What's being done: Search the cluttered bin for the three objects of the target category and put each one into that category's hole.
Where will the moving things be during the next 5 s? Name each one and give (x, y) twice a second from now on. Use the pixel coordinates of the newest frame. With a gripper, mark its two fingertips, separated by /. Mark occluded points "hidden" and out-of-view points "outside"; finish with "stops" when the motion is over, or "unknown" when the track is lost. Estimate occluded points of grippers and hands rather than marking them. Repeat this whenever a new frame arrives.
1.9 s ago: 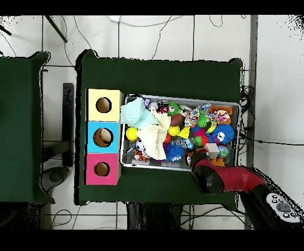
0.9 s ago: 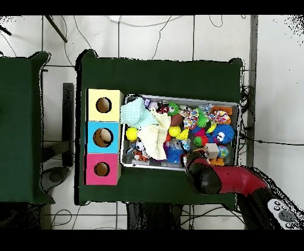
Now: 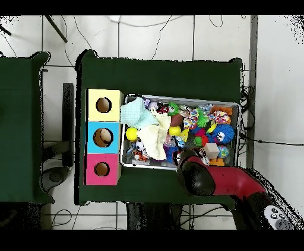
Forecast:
blue toy in clear wrapper: (177, 141) (169, 139) (171, 141) (174, 142) stops
gripper: (185, 147)/(185, 147) (172, 144)/(173, 144) (164, 145)/(173, 143) (182, 152)/(191, 151) (192, 162)/(201, 161) (187, 165)/(195, 163) (182, 162)/(191, 160) (183, 162)/(191, 160) (187, 163)/(195, 161) stops

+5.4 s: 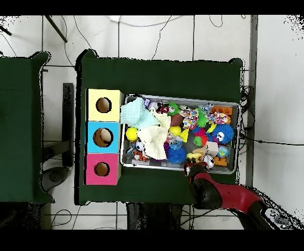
gripper: (189, 160)/(195, 159) (192, 156)/(192, 156) (192, 155)/(192, 155) (193, 162)/(193, 162) (197, 163)/(197, 163) (191, 159)/(201, 159) (181, 155)/(191, 154) (175, 161)/(184, 160) (179, 164)/(187, 164) (180, 164)/(188, 163) (182, 164)/(191, 164)

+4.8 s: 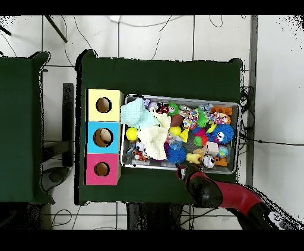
shiny white ball: (209, 161) (209, 161) (211, 161) (215, 161) stops
gripper: (181, 164)/(189, 163) (186, 164)/(195, 165) (197, 163)/(205, 167) (201, 163)/(209, 167) (202, 161)/(210, 165) (199, 158)/(207, 162) (196, 154)/(204, 157) (199, 158)/(207, 162) (200, 159)/(208, 163) (198, 159)/(206, 163) (194, 159)/(202, 162)

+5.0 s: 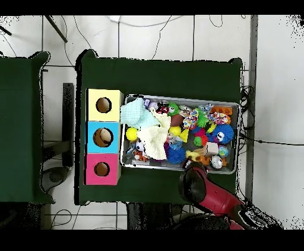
yellow plush duck keychain: (192, 155) (192, 155) (192, 155) (192, 154) (192, 153) (192, 152) (189, 147) (186, 147) (186, 147) (184, 147) (181, 145)
blue spiky ball: (176, 155) (176, 155) (176, 155) (176, 155) (176, 155) (176, 155) (174, 154) (172, 154) (172, 154) (171, 154) (168, 154)
blue toy in clear wrapper: (175, 141) (175, 141) (175, 141) (175, 141) (175, 141) (175, 141) (174, 141) (172, 140) (172, 140) (171, 140) (168, 140)
gripper: (194, 159)/(202, 162) (194, 158)/(202, 162) (194, 158)/(202, 161) (197, 156)/(197, 156) (197, 155)/(197, 155) (194, 152)/(199, 155) (186, 146)/(193, 149) (183, 146)/(190, 149) (186, 147)/(187, 148) (186, 147)/(187, 147) (180, 146)/(181, 146)

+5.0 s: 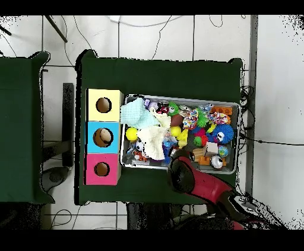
yellow plush duck keychain: (182, 145) (173, 146) (162, 145) hidden hidden hidden hidden hidden hidden hidden hidden
blue spiky ball: (169, 154) (162, 152) hidden hidden hidden hidden hidden hidden hidden hidden hidden
cream knitted cloth: (154, 135) (153, 134) (152, 132) (150, 128) (150, 128) (150, 131) (151, 135) stops
blue toy in clear wrapper: (169, 140) (161, 139) (154, 138) (148, 135) hidden hidden hidden hidden hidden (181, 154) (181, 154)
gripper: (181, 146)/(182, 146) (173, 147)/(175, 147) (161, 147)/(163, 147) (147, 142)/(149, 142) (131, 135)/(133, 134) (114, 129)/(115, 127) (102, 120)/(102, 118) (95, 114)/(95, 113) (109, 111)/(110, 110) (135, 110)/(135, 108) (147, 107)/(147, 105)

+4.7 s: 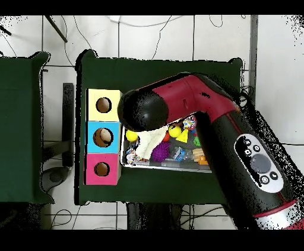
yellow plush duck keychain: hidden hidden hidden (140, 100) (148, 96) (161, 90) (169, 85) (170, 85) (170, 85) hidden hidden
blue spiky ball: hidden hidden hidden (141, 109) (144, 109) (148, 109) (148, 109) (148, 109) hidden (149, 110) (149, 110)
gripper: (142, 108)/(142, 107) (149, 106)/(149, 104) (147, 105)/(147, 103) (142, 103)/(142, 101) (138, 111)/(140, 101) (139, 114)/(141, 105) (138, 116)/(141, 106) (137, 116)/(139, 107) (133, 107)/(137, 97) (129, 83)/(135, 74) (135, 78)/(143, 70)

